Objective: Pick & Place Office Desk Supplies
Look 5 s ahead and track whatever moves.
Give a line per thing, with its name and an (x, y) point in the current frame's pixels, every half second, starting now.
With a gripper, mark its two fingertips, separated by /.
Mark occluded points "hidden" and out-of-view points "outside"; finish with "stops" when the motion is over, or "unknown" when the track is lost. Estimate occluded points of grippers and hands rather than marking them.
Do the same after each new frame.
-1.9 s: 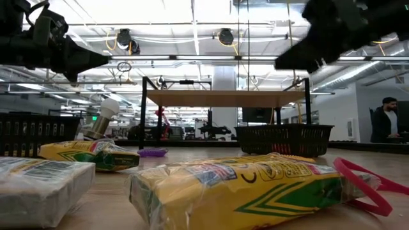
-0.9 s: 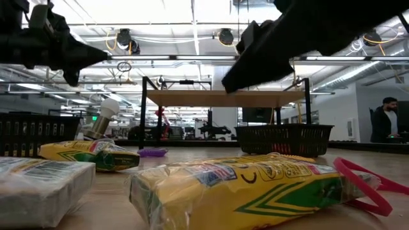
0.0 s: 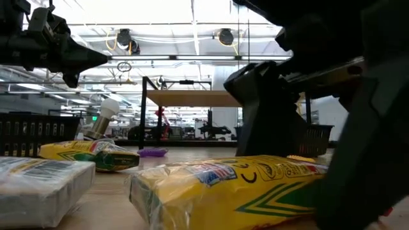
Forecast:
yellow and green crayon box: (246, 192) hidden hidden hidden hidden (339, 0) (336, 0) hidden hidden hidden hidden
red rubber band: (371, 186) (348, 131) (325, 76) (363, 192) stops
robot's left gripper: (107, 59)/(107, 58) (107, 59)/(107, 58) (107, 60)/(107, 58) (108, 52)/(108, 51) (107, 39)/(107, 38) (109, 54)/(109, 53) (109, 55)/(109, 54) (109, 57)/(109, 56) stops
robot's right gripper: (301, 159)/(253, 154) (275, 139)/(260, 140) outside outside outside outside outside outside outside outside outside

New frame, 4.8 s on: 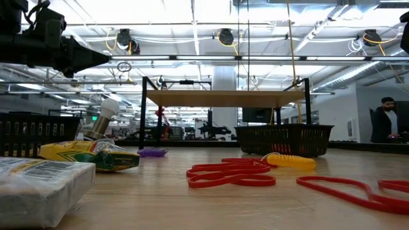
robot's left gripper: (109, 59)/(109, 58) (109, 59)/(109, 58) (109, 59)/(109, 58) (109, 62)/(109, 61) (109, 62)/(109, 61) (109, 67)/(109, 67) (108, 73)/(108, 73) (108, 80)/(108, 79) (109, 89)/(109, 88) (111, 87)/(111, 87) (159, 64)/(159, 64)
robot's right gripper: outside outside outside/(403, 49) outside (331, 21)/(330, 21) (313, 42)/(313, 42) (311, 39)/(311, 39) (305, 38)/(305, 38) (311, 31)/(311, 31) (305, 58)/(305, 58) (305, 46)/(305, 46)

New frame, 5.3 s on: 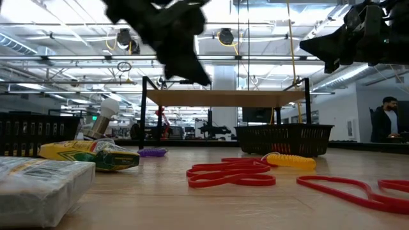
red rubber band: (249, 162) (249, 162) (249, 162) (249, 158) (252, 106) (184, 54) (114, 40) (55, 77) (36, 99) (38, 106) (36, 110)
robot's left gripper: (211, 83)/(211, 81) (233, 151)/(235, 151) (229, 165)/(230, 168) (222, 185)/(222, 186) (229, 55)/(229, 55) outside outside (58, 56)/(58, 56) (25, 80)/(25, 80) (22, 95)/(22, 95) (26, 100)/(26, 100)
robot's right gripper: (305, 48)/(305, 48) (305, 48)/(305, 48) (304, 52)/(304, 53) (304, 52)/(304, 52) (304, 54)/(304, 54) (304, 56)/(304, 56) (304, 57)/(304, 57) (304, 61)/(304, 61) stops

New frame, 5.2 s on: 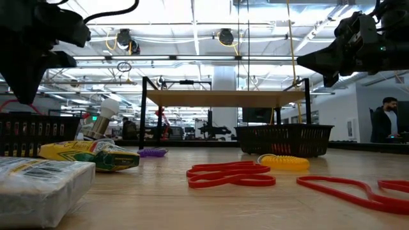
red rubber band: (36, 114) (32, 122) hidden hidden hidden hidden hidden hidden hidden hidden hidden
robot's left gripper: (26, 104)/(26, 104) (18, 112)/(18, 112) (19, 118)/(19, 118) (20, 118)/(10, 117) (14, 117)/outside (80, 79)/(54, 76) (107, 25)/(105, 22) (97, 30)/(97, 30) (96, 54)/(96, 54) (95, 57)/(94, 56) (97, 49)/(96, 49)
robot's right gripper: (303, 62)/(303, 62) (303, 62)/(303, 62) (303, 62)/(303, 62) (303, 63)/(303, 63) (303, 63)/(303, 63) (303, 63)/(303, 63) (303, 63)/(303, 63) (303, 63)/(303, 63) (303, 61)/(303, 62) (302, 65)/(302, 65) (278, 32)/(278, 33)

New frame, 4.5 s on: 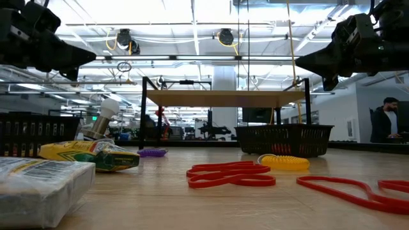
yellow coil keychain: (284, 162) (284, 162) (284, 162) (284, 162) (284, 162) (286, 162) (291, 162) hidden hidden (315, 16) (305, 25)
robot's left gripper: (95, 57)/(94, 56) (97, 49)/(96, 49) (97, 55)/(97, 55) stops
robot's right gripper: (302, 65)/(302, 65) (278, 32)/(278, 33) (261, 45)/(260, 46) (288, 106)/(274, 108) (280, 130)/(270, 128) (287, 142)/(280, 140) (282, 143)/(281, 143) (258, 15)/(258, 15) outside (315, 20)/(315, 21) (302, 14)/(302, 15)

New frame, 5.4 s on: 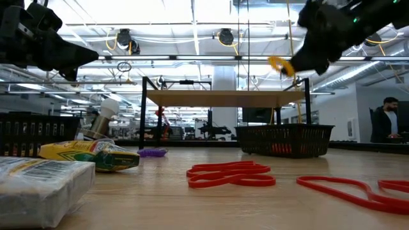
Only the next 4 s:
yellow coil keychain: (281, 66) (280, 105) hidden hidden hidden hidden hidden hidden hidden
robot's left gripper: (98, 55)/(97, 54) (98, 56)/(97, 54) (98, 56)/(97, 54) (98, 56)/(96, 54) (98, 56)/(96, 54) (98, 55)/(96, 54) (100, 38)/(100, 36) outside (80, 64)/(72, 58)
robot's right gripper: (284, 64)/(284, 64) (288, 103)/(288, 103) (287, 104)/(289, 105) (277, 15)/(276, 22) (299, 21)/(299, 21) (308, 31)/(308, 31) (306, 43)/(306, 43) stops

